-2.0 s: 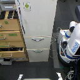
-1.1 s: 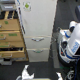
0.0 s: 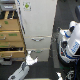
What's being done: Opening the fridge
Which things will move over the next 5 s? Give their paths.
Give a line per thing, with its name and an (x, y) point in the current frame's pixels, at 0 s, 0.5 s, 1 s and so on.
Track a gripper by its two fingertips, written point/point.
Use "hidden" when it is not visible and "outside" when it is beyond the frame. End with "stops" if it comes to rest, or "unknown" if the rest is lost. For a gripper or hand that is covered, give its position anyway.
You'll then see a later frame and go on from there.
robot's right gripper: (32, 52)/(36, 57) (31, 47)/(35, 51) (29, 37)/(34, 39) (26, 27)/(32, 28) (23, 24)/(29, 26) (20, 23)/(26, 24) (19, 23)/(25, 23) (18, 25)/(23, 24) (17, 25)/(22, 24) (21, 27)/(24, 28) (21, 26)/(23, 26)

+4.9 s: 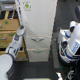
white fridge door: (37, 17) (37, 17) (37, 18) (37, 23) (36, 23) (36, 21) (37, 23) (40, 26) (48, 29) (55, 31) (62, 30)
robot's right gripper: (21, 26)/(23, 26) (22, 27)/(23, 27) (21, 28)/(23, 28) (23, 37)/(24, 37) (25, 45)/(25, 45) (18, 62)/(17, 66) (12, 60)/(13, 68) (16, 45)/(21, 50) (25, 42)/(29, 47) (39, 42)/(43, 48) (48, 42)/(52, 50)

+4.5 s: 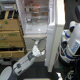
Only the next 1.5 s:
white fridge door: (55, 31) (62, 30) (66, 27) (67, 26)
robot's right gripper: (39, 42)/(43, 48) (48, 42)/(52, 50) (74, 55)/(79, 65) outside

